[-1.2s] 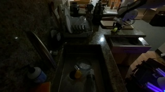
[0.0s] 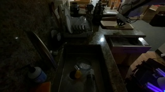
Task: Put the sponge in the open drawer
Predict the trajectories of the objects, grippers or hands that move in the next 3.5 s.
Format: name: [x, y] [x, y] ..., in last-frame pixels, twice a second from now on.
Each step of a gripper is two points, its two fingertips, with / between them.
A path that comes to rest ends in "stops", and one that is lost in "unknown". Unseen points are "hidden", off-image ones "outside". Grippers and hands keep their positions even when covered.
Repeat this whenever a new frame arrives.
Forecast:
yellow-green sponge: [117, 27] [117, 28] [115, 33] [116, 33] [121, 34] [125, 40] [122, 41] [122, 44]
gripper: [118, 27]/[117, 26] [118, 28]/[117, 28] [115, 34]/[114, 34] [115, 34]/[114, 34] [119, 34]/[118, 34] [125, 41]/[124, 40] [121, 40]/[120, 40] [119, 47]/[116, 43]

